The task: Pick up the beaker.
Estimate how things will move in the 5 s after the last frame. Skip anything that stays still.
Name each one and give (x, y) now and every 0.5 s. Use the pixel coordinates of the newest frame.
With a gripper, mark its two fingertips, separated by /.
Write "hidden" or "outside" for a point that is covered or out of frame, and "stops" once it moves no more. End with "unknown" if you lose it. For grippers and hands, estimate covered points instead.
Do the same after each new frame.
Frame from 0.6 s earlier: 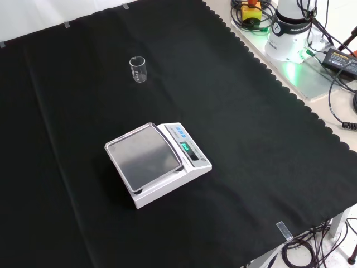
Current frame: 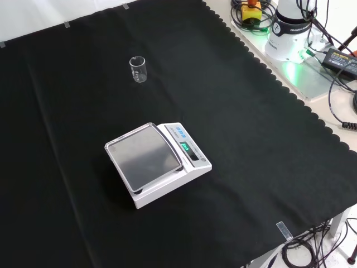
white and black robot gripper: outside outside outside outside (120, 4)/(157, 19) (110, 15)/(149, 31) (104, 21)/(142, 37) (104, 26)/(139, 43) (107, 38)/(140, 53) (108, 45)/(138, 61) (111, 54)/(141, 66)

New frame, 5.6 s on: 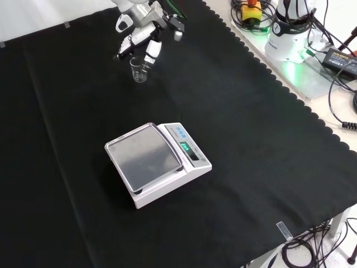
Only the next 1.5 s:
white and black robot gripper: (117, 59)/(144, 70) (119, 60)/(147, 71) (122, 64)/(149, 74) (127, 67)/(149, 74)

